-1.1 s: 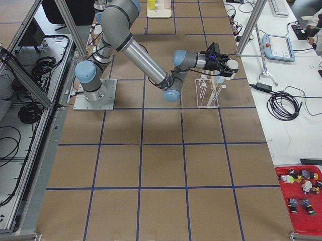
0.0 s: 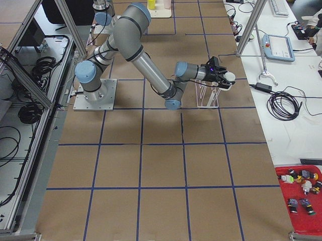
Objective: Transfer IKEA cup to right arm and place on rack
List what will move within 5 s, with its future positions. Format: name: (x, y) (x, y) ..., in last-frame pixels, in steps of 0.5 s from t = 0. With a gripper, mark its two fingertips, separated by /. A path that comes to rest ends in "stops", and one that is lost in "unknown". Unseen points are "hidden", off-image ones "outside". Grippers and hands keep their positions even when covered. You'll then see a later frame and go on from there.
white cup: (227, 81) (226, 82) (224, 85) (222, 89) (221, 91) stops
robot's right gripper: (235, 76)/(237, 83) (233, 78)/(235, 85) (232, 75)/(234, 83) (231, 73)/(233, 84) (234, 64)/(237, 75) (234, 58)/(237, 70) (216, 49)/(218, 62) (193, 42)/(194, 54) (173, 31)/(173, 42) (166, 32)/(166, 42) (166, 36)/(166, 46)

